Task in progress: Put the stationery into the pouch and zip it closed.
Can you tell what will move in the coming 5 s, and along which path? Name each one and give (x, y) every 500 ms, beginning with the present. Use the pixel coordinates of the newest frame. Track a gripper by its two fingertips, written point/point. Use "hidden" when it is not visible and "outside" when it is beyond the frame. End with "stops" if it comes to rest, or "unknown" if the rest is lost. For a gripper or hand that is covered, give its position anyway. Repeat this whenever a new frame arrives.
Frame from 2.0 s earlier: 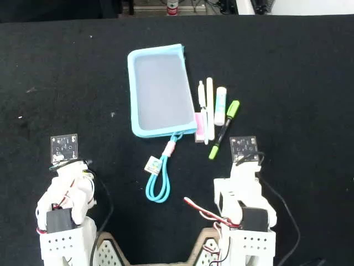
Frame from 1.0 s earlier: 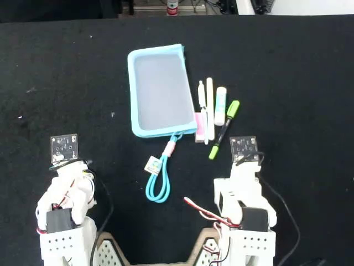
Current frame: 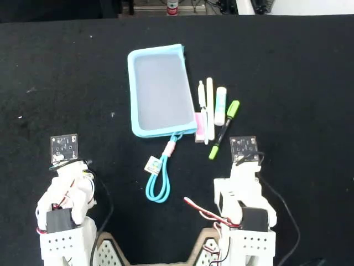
right gripper: (232, 171)/(237, 171) (232, 171)/(237, 171) (232, 171)/(237, 171) (232, 171)/(237, 171) (232, 171)/(237, 171) (232, 171)/(237, 171) (232, 171)/(237, 171) (232, 171)/(237, 171) (232, 171)/(237, 171) (230, 140)/(240, 141) (206, 136)/(220, 135)

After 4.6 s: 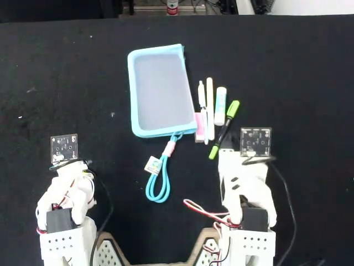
blue mesh zipper pouch: (161, 98) (161, 98) (161, 98) (161, 98) (161, 98) (163, 101) (165, 108) stops
left gripper: (81, 174)/(76, 173) (81, 174)/(77, 173) (82, 174)/(77, 173) (89, 161)/(75, 165) (97, 145)/(72, 155) (97, 145)/(72, 155) (97, 145)/(72, 155) (97, 145)/(72, 155) (97, 145)/(72, 155) (98, 145)/(72, 155) (101, 146)/(73, 154)
right gripper: (229, 132)/(241, 134) (200, 137)/(215, 135) (171, 141)/(189, 136) (166, 145)/(181, 141) (167, 148)/(178, 146) (177, 150)/(184, 148) (183, 163)/(190, 160) (184, 163)/(192, 159) (185, 163)/(194, 158) stops

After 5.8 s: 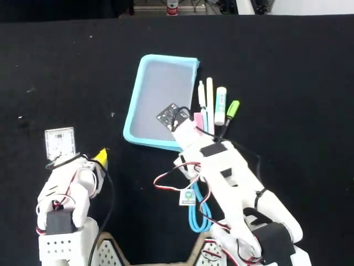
blue mesh zipper pouch: (165, 109) (166, 110) (166, 110) (166, 110) (166, 110) (167, 112) (169, 115) (169, 115) (169, 116) (168, 120) (168, 121)
right gripper: (185, 167)/(197, 160) (190, 161)/(201, 154) (191, 163)/(204, 157) (191, 163)/(204, 157) (189, 163)/(201, 158) (188, 162)/(196, 158) (189, 170)/(198, 165) (186, 168)/(196, 162) (186, 168)/(196, 163) (188, 171)/(196, 167) (189, 172)/(196, 168)

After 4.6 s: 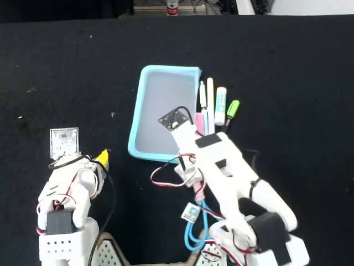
blue mesh zipper pouch: (168, 121) (168, 121) (168, 121) (168, 112) (162, 105) (160, 101) (158, 94) (158, 94) (156, 97) (144, 100) (137, 102)
left gripper: (107, 149)/(75, 154) (107, 149)/(75, 154) (107, 149)/(75, 154) (103, 132)/(73, 134) (112, 109)/(81, 107) (127, 108)/(95, 105) (119, 103)/(87, 100) (109, 81)/(77, 80) (126, 83)/(94, 79) (133, 112)/(101, 105) (133, 120)/(101, 112)
right gripper: (189, 172)/(196, 168) (189, 172)/(196, 168) (189, 172)/(196, 168) (189, 150)/(196, 146) (175, 127)/(182, 122) (171, 119)/(177, 115) (165, 103)/(171, 99) (164, 104)/(171, 99) (161, 105)/(168, 101) (147, 106)/(154, 101) (140, 105)/(147, 100)

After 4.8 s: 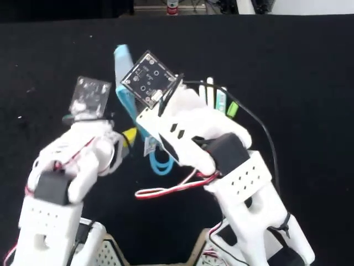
left gripper: (137, 128)/(105, 120) (128, 112)/(96, 104) (119, 95)/(86, 89) (124, 92)/(90, 85) (133, 96)/(100, 88) (125, 94)/(93, 85) (124, 94)/(92, 84) (126, 95)/(94, 86) (129, 96)/(97, 88) (127, 99)/(104, 93) (128, 104)/(113, 100)
right gripper: (140, 106)/(147, 101) (140, 105)/(147, 100) (140, 104)/(147, 99) (141, 103)/(147, 98) (140, 103)/(147, 98) (140, 104)/(147, 99) (140, 105)/(147, 100) (140, 105)/(147, 100) (140, 106)/(147, 101) (139, 107)/(146, 102) (140, 116)/(155, 106)

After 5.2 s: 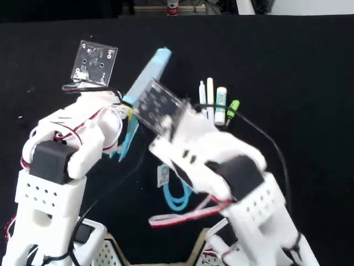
blue mesh zipper pouch: (141, 105) (129, 102) (125, 100) (118, 98) (119, 99) (120, 99) (121, 100) (121, 101) (122, 101) (122, 100) (118, 100)
left gripper: (131, 106)/(117, 103) (112, 97)/(106, 96) (109, 94)/(103, 95) (97, 91)/(91, 92) (98, 93)/(92, 94) (100, 93)/(93, 94) (100, 92)/(93, 94) (98, 92)/(92, 93) (97, 91)/(90, 93) (101, 93)/(94, 93) (93, 94)/(87, 93)
right gripper: (142, 122)/(161, 109) (145, 129)/(167, 113) (139, 126)/(160, 111) (123, 128)/(140, 111) (118, 134)/(133, 115) (117, 139)/(131, 123) (130, 142)/(143, 129) (150, 144)/(161, 133) (169, 146)/(179, 137) (159, 117)/(167, 110) (159, 119)/(167, 111)

